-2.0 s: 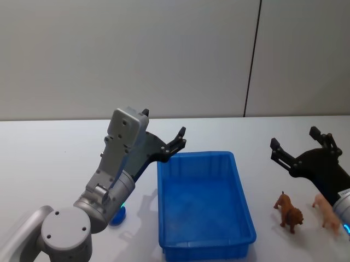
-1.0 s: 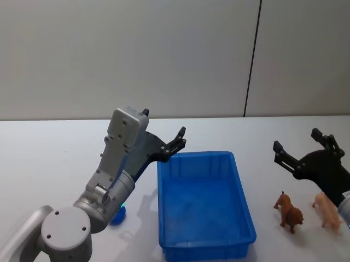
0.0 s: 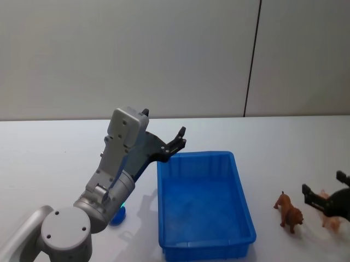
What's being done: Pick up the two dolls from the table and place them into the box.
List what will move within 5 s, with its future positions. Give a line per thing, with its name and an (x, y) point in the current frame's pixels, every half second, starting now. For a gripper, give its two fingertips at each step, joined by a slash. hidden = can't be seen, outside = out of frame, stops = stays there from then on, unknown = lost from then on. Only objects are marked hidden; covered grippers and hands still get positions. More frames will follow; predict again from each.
pink toy pig: (327, 212) (327, 212) (327, 212) (327, 211) (323, 196) (308, 167) (281, 139) (237, 142) (209, 196) stops
robot's right gripper: (304, 190)/(337, 177) (310, 212)/(341, 200) (312, 226)/(342, 215) (316, 227)/(334, 220) (320, 213)/(330, 208) (310, 178)/(320, 172) (279, 156)/(289, 148) (235, 161)/(244, 151) (206, 178)/(222, 154) (223, 176)/(245, 149) (258, 188)/(283, 166)

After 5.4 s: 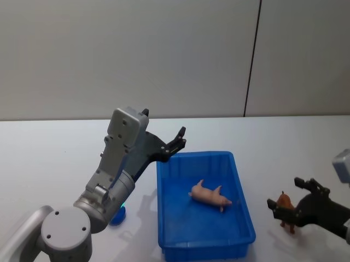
pink toy pig: (209, 196) (209, 196) (209, 196) (209, 196) (209, 196) (209, 196) (208, 193) (207, 190) stops
brown toy lion: (289, 212) (289, 212) (289, 210) (288, 199) (283, 182) (263, 166) (218, 203) (193, 230) stops
robot's left gripper: (147, 110)/(182, 128) (147, 110)/(182, 128) (147, 110)/(182, 128) (147, 110)/(182, 128) (147, 110)/(182, 128) (147, 110)/(182, 128) (147, 110)/(182, 128) (147, 110)/(182, 128) (147, 110)/(182, 128) (145, 112)/(179, 129) (122, 133)/(157, 149)
robot's right gripper: (270, 205)/(295, 184) (277, 226)/(302, 206) (285, 233)/(303, 218) (288, 219)/(298, 211) (284, 198)/(294, 191) (265, 182)/(275, 173) (230, 182)/(240, 169) (211, 189)/(229, 163) (235, 189)/(255, 163) (252, 191)/(273, 167) (258, 192)/(279, 168)

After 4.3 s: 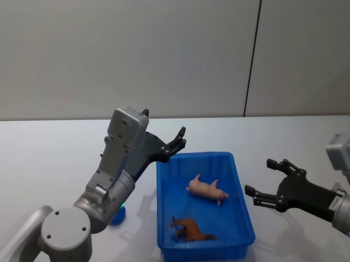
blue toy duck: (115, 211) (115, 211) (115, 211) (115, 211) (115, 211) (116, 210) (119, 201) (123, 192) (136, 177) (167, 194) (194, 209)
robot's left gripper: (147, 110)/(182, 128) (133, 121)/(168, 138) (106, 155)/(142, 170) (97, 184)/(132, 198) (100, 195)/(132, 209) (101, 200)/(131, 213) (106, 204)/(127, 213) (111, 200)/(125, 207) (133, 169)/(146, 176) (159, 155)/(174, 165) (171, 149)/(200, 170)
robot's right gripper: (248, 191)/(268, 165) (256, 192)/(277, 167) (259, 192)/(280, 168) stops

